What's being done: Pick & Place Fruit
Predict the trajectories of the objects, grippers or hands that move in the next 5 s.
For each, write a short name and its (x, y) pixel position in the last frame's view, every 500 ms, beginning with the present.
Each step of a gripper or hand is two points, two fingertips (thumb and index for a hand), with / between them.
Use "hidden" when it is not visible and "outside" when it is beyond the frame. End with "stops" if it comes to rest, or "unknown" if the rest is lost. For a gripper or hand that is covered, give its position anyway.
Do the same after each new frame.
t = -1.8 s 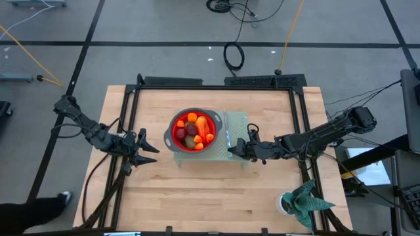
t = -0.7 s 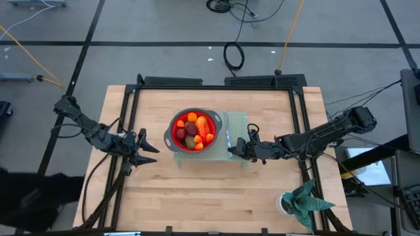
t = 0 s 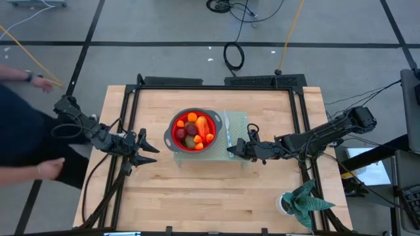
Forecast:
hand on the left: (45, 92)/(51, 90) (51, 33)/(58, 33) outside outside outside outside outside outside outside outside outside
hand on the right: (64, 159)/(62, 166) (50, 43)/(56, 48) (100, 72)/(105, 78) outside outside outside outside outside outside outside outside
robot's left gripper: (159, 154)/(157, 162) (159, 154)/(156, 162) (159, 154)/(156, 162) (160, 153)/(157, 161) (160, 153)/(157, 161) (160, 153)/(157, 161) (160, 153)/(157, 161) (159, 154)/(157, 162) (160, 153)/(157, 161) (160, 147)/(159, 155) (155, 139)/(153, 147)
robot's right gripper: (227, 149)/(230, 151) (227, 150)/(229, 151) (227, 150)/(230, 152) (228, 149)/(231, 150) (227, 149)/(230, 150) (227, 152)/(229, 153) (227, 151)/(229, 152) (231, 146)/(233, 146) (237, 141)/(238, 140) (251, 137)/(251, 137) (263, 137)/(263, 137)

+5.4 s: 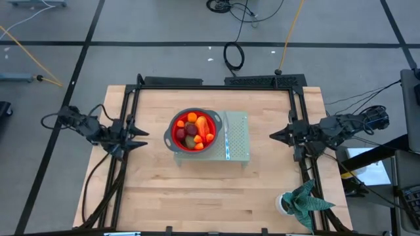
robot's left gripper: (150, 136)/(148, 144) (148, 134)/(146, 142) (155, 143)/(153, 151) (159, 148)/(156, 156) stops
robot's right gripper: (269, 136)/(269, 136) (276, 134)/(276, 134) (276, 135)/(276, 135) (270, 143)/(270, 143) (270, 150)/(270, 150) (267, 153)/(267, 153) stops

